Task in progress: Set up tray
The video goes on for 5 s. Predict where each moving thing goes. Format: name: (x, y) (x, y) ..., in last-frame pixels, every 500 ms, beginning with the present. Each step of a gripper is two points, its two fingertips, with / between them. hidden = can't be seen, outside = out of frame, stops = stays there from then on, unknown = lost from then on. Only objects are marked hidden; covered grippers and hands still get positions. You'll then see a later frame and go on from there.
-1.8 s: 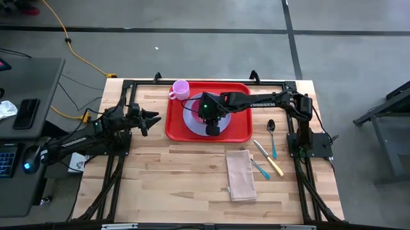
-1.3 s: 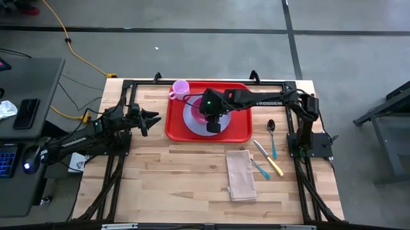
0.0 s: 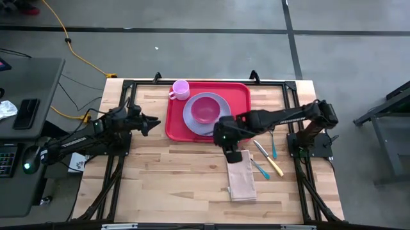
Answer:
robot's left gripper: (158, 119)/(160, 122) (158, 121)/(160, 125) (159, 127)/(160, 131) stops
robot's right gripper: (222, 147)/(221, 142) (231, 156)/(230, 151) (231, 160)/(230, 156) (240, 158)/(239, 154) (235, 156)/(234, 152) (232, 153)/(231, 149) (235, 156)/(234, 152) (234, 157)/(234, 153) (233, 155)/(233, 155) (231, 155)/(231, 155) (231, 152)/(231, 152)

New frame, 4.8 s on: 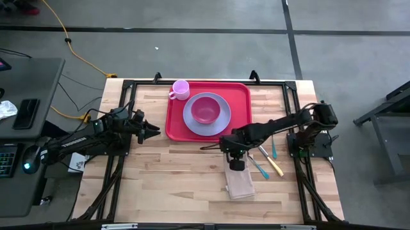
pale pink folded napkin: (238, 174) (236, 168) (235, 155) (234, 143) (234, 130) (240, 119) (241, 115) stops
robot's right gripper: (231, 154)/(231, 154) (232, 149)/(232, 149) (228, 139)/(228, 139) (232, 123)/(232, 123) (236, 110)/(236, 110) (241, 101)/(241, 101) (241, 97)/(241, 97) (239, 100)/(239, 100) (235, 101)/(235, 101) stops

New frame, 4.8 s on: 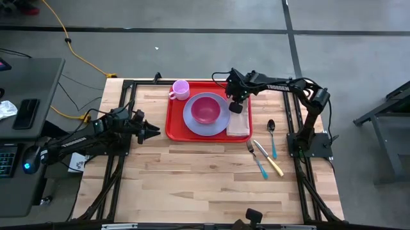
robot's right gripper: (234, 100)/(234, 100) (234, 101)/(234, 101) (234, 102)/(234, 102) (233, 103)/(234, 102) (234, 103)/(235, 100) (234, 99)/(236, 96) (240, 101)/(241, 97) (248, 125)/(250, 121) (250, 144)/(252, 140) (253, 150)/(256, 146) (255, 157)/(258, 154)

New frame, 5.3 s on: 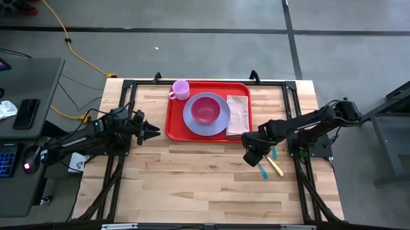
fork with teal handle: (258, 160) (258, 160) (258, 160) (258, 160) (258, 160) (258, 160) (258, 160) (259, 159) (254, 159) (254, 163) (253, 149)
robot's left gripper: (159, 130)/(160, 134) (161, 126)/(161, 132) (161, 124)/(161, 131) (161, 123)/(161, 130) (160, 120)/(161, 127) (161, 117)/(161, 124) (161, 118)/(161, 125) (161, 119)/(161, 126) stops
robot's right gripper: (255, 159)/(257, 156) (252, 157)/(255, 154) (252, 156)/(255, 153) (254, 155)/(257, 153) (253, 158)/(256, 156) (252, 158)/(255, 155) (252, 156)/(255, 154) (253, 155)/(254, 155) (249, 155)/(249, 155) (249, 158)/(249, 158) (249, 144)/(249, 144)

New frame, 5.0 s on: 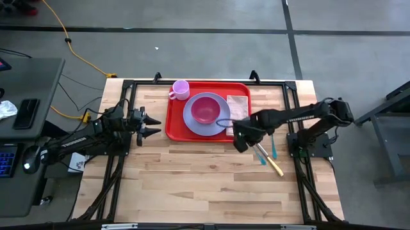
fork with teal handle: (252, 148) (245, 131) (239, 121) (238, 116) stops
robot's right gripper: (249, 143)/(249, 143) (243, 125)/(243, 125) (237, 114)/(238, 114) stops

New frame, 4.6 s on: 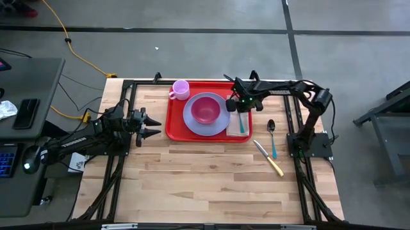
robot's right gripper: (237, 112)/(237, 112) (237, 111)/(237, 111) (236, 111)/(237, 111) (237, 110)/(237, 110) (236, 110)/(239, 110) (235, 111)/(238, 112) (235, 112)/(238, 112) (241, 103)/(244, 103) (258, 115)/(262, 114) (270, 123)/(273, 122) (269, 125)/(273, 123)

